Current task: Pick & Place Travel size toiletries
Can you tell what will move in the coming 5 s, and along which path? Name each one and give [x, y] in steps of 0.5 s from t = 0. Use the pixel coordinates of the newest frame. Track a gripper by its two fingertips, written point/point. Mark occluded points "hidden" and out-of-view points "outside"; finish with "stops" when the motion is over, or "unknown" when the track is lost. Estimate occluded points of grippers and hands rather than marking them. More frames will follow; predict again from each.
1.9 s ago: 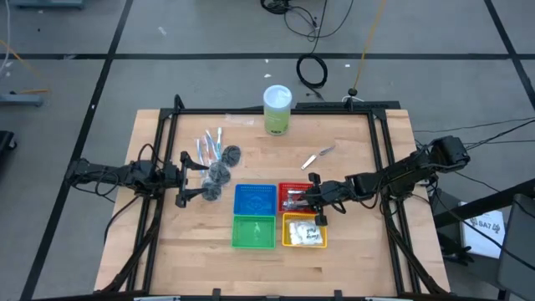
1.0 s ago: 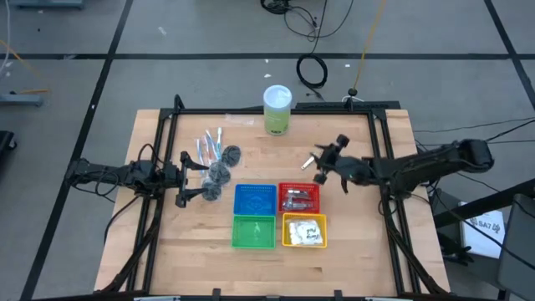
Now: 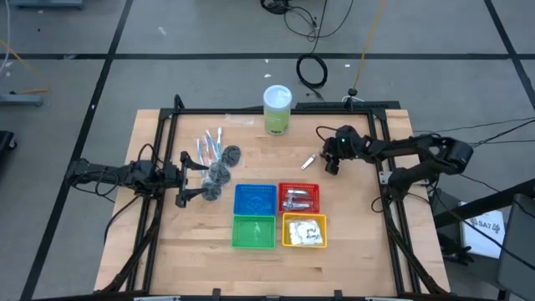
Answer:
silver nail clipper: hidden hidden hidden hidden [324, 153] [319, 152] [309, 165] [298, 186] [292, 197] stops
robot's right gripper: [320, 154]/[323, 147] [323, 162]/[325, 155] [325, 160]/[327, 154] [328, 160]/[329, 159] [321, 155]/[322, 153] [318, 151]/[319, 149] [308, 156]/[309, 155] [300, 186]/[299, 183] [295, 194]/[295, 192] stops

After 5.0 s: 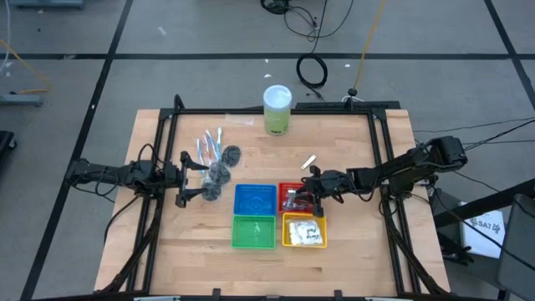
silver nail clipper: [308, 161] [308, 161] [308, 161] [310, 164] [314, 167] [323, 171] [327, 170] [327, 168] [322, 164] [316, 164] [310, 170]
robot's right gripper: [294, 195]/[294, 191] [293, 190]/[293, 184] [304, 157]/[308, 150] [305, 162]/[306, 154] [313, 168]/[315, 161] [321, 171]/[324, 164] [332, 173]/[334, 167] [329, 170]/[330, 168] [321, 163]/[321, 162] [317, 160]/[318, 159] [311, 165]/[311, 163]

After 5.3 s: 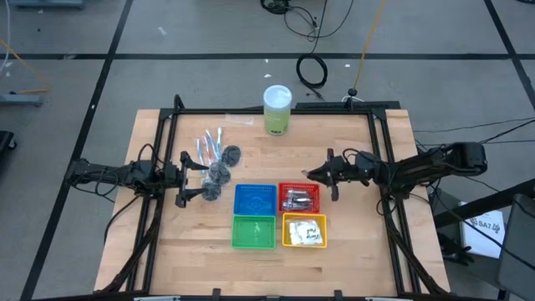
silver nail clipper: [307, 174] [298, 187] [297, 192] stops
robot's right gripper: [307, 172]/[307, 170] [297, 188]/[297, 186] [301, 193]/[301, 191] [301, 194]/[301, 193] [302, 194]/[301, 193] [302, 195]/[302, 193] [302, 195]/[302, 193] [302, 195]/[302, 193] [302, 196]/[302, 192] [302, 193]/[301, 187] [320, 176]/[320, 169]

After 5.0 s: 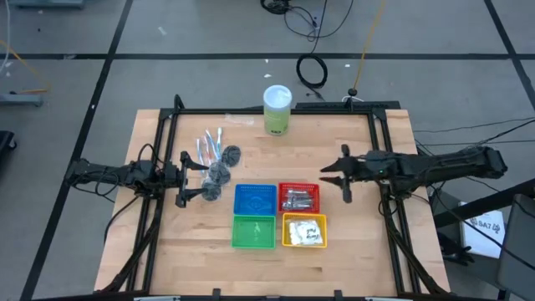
robot's left gripper: [210, 168]/[209, 189] [210, 168]/[209, 189] [210, 168]/[209, 189] [210, 168]/[209, 189] [210, 168]/[209, 189] [210, 168]/[209, 189] [210, 168]/[209, 189] [207, 165]/[206, 186] [193, 138]/[201, 146] [193, 140]/[204, 144] [186, 147]/[201, 148]
robot's right gripper: [320, 176]/[320, 169] [334, 160]/[336, 155] [343, 155]/[345, 149] [346, 156]/[348, 150] [343, 162]/[344, 156] [338, 167]/[339, 162] stops

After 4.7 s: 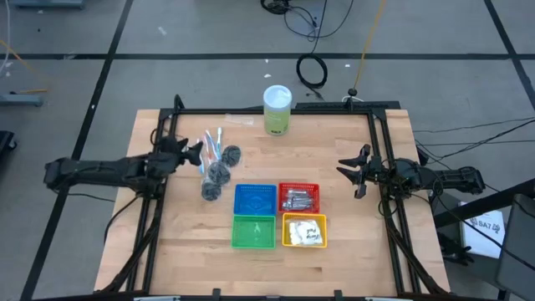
wrapped blue toothbrush: [201, 157] [201, 157] [201, 157] [201, 157] [201, 157] [201, 156] [200, 156] [202, 153] [213, 149] [242, 163] [261, 187]
robot's left gripper: [189, 139]/[203, 142] [184, 150]/[201, 150] [186, 154]/[203, 155] [186, 156]/[202, 157] [192, 157]/[199, 158] [197, 156]/[199, 156] [199, 153]/[199, 153] [200, 146]/[201, 146] [215, 141]/[216, 142] [253, 159]/[254, 159] [264, 189]/[264, 191]

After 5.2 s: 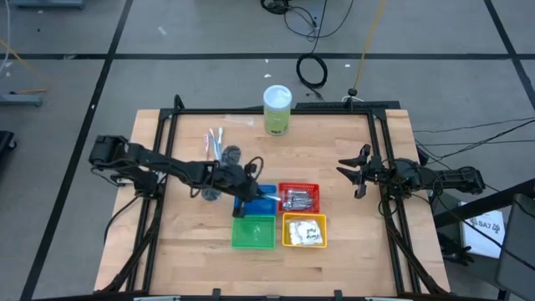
robot's left gripper: [265, 196]/[265, 197] [265, 195]/[265, 195] [265, 192]/[265, 197] [266, 191]/[266, 195] [266, 188]/[266, 193] [265, 181]/[266, 186] [234, 141]/[238, 145] [211, 128]/[223, 134] [199, 135]/[211, 138] [195, 149]/[207, 152] [196, 148]/[207, 152]

